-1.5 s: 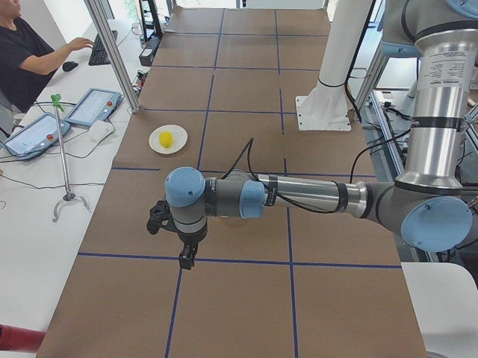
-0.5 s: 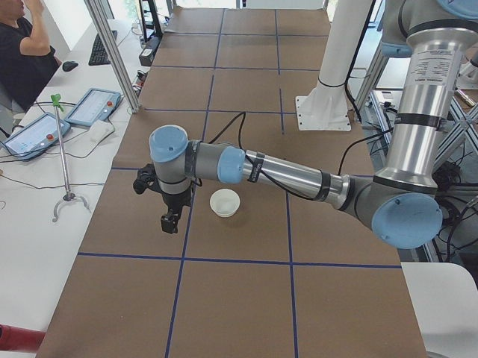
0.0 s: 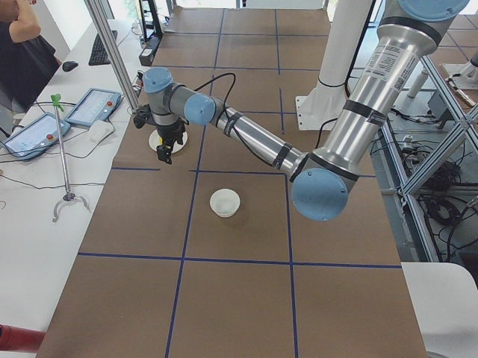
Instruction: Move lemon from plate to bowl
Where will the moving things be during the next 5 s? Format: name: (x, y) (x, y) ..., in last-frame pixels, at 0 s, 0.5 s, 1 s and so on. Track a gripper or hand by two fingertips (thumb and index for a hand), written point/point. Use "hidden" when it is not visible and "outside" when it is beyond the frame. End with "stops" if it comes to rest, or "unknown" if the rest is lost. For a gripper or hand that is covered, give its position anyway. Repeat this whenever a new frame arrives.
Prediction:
yellow lemon: (166, 139) (166, 139) (166, 139) (166, 139) (166, 139) (166, 139) (166, 139) (166, 139) (162, 137) (157, 135) (172, 150)
black robot gripper: (164, 163)/(170, 160) (164, 152)/(168, 148) (164, 140)/(167, 136) (156, 136)/(161, 132) (151, 135)/(165, 132) (147, 135)/(168, 132) (151, 138)/(171, 135) (154, 141)/(174, 138) (152, 140)/(170, 136) (149, 138)/(164, 133) (167, 155)/(178, 149)
human hand in image (person's right) on the left: outside outside (70, 62)/(78, 64) (70, 62)/(78, 65) (68, 61)/(75, 64) (65, 61)/(73, 65) (61, 69)/(69, 73) (56, 77)/(65, 80) (55, 78)/(64, 81) stops

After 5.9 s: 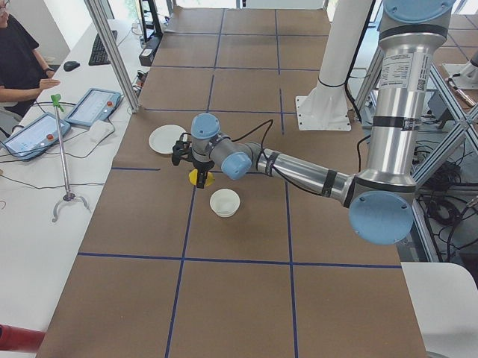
yellow lemon: (201, 177) (219, 188) (221, 194) (222, 199) (223, 204) hidden hidden hidden hidden hidden hidden
black robot gripper: (200, 187)/(203, 177) (221, 197)/(222, 187) (221, 200)/(223, 190) (219, 202)/(222, 193) (216, 208)/(220, 200) (209, 235)/(213, 228) (202, 262)/(205, 255) (202, 272)/(206, 266) (206, 276)/(209, 269) (210, 279)/(213, 272) (210, 279)/(212, 272)

